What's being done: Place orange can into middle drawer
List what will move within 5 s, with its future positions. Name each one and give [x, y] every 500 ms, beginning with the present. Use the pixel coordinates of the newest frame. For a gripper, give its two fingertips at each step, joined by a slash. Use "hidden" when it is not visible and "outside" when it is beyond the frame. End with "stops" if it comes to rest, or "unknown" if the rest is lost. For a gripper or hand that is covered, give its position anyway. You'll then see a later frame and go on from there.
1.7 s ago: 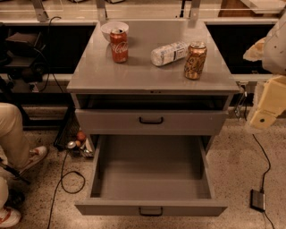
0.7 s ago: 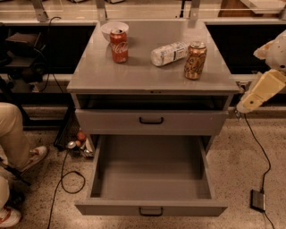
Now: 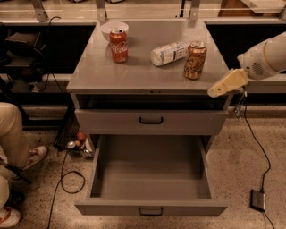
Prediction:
orange can: [195, 60] [195, 60] [195, 60] [195, 60] [195, 60] [196, 60] [197, 59] [204, 57] [223, 52] [237, 52] [236, 58]
robot gripper: [210, 93]/[214, 84] [204, 88]/[209, 79] [199, 83]/[204, 73] [192, 78]/[197, 67] [183, 73]/[189, 62] [181, 71]/[187, 60] [185, 66]/[189, 56] [193, 64]/[196, 55] [212, 61]/[215, 50] [225, 62]/[228, 50] [225, 69]/[228, 57]

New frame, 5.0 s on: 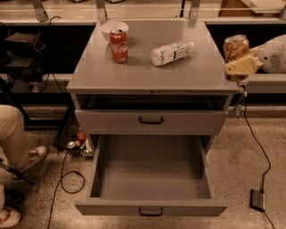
orange can: [236, 58] [237, 88] [231, 115] [221, 140] [212, 153] [201, 163] [187, 171] [178, 174] [175, 174] [170, 174] [163, 176]
robot gripper: [225, 69]/[228, 57] [227, 99]/[228, 87] [222, 125]/[222, 114] [214, 150]/[213, 138] [205, 163]/[205, 152] [194, 173]/[194, 162] [181, 180]/[180, 170] [172, 182]/[172, 172] [169, 182]/[169, 172] [164, 181]/[164, 172] [158, 183]/[158, 174]

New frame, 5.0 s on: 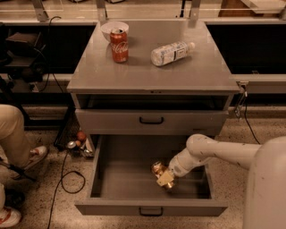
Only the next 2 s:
orange can: [163, 176] [159, 178] [157, 180] [155, 183] [153, 187]
robot gripper: [158, 183]/[158, 174] [154, 184]/[154, 176] [153, 186]/[153, 176] [153, 189]/[153, 176] [153, 191]/[153, 175]

